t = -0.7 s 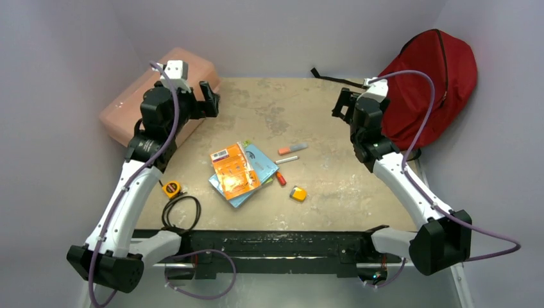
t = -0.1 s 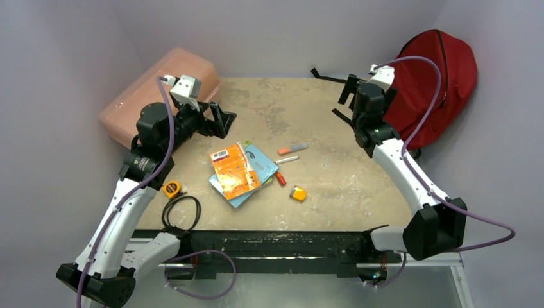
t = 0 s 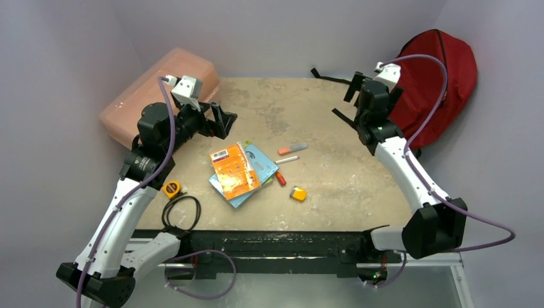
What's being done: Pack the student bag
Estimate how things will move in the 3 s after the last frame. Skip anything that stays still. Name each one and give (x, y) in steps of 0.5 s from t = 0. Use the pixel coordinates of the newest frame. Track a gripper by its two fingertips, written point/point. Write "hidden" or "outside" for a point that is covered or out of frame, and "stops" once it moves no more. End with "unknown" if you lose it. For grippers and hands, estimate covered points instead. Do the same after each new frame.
red backpack: (422, 88) (422, 88) (422, 88) (418, 88) (393, 85) (359, 81) (335, 77)
robot's left gripper: (210, 105)/(236, 114) (216, 105)/(241, 115) (231, 113)/(254, 123) (236, 117)/(258, 126) stops
robot's right gripper: (358, 88)/(384, 97) (421, 72)/(447, 89) (437, 82)/(462, 94) (449, 84)/(457, 86) (421, 76)/(422, 77) (371, 75)/(372, 75) (350, 68)/(351, 69)

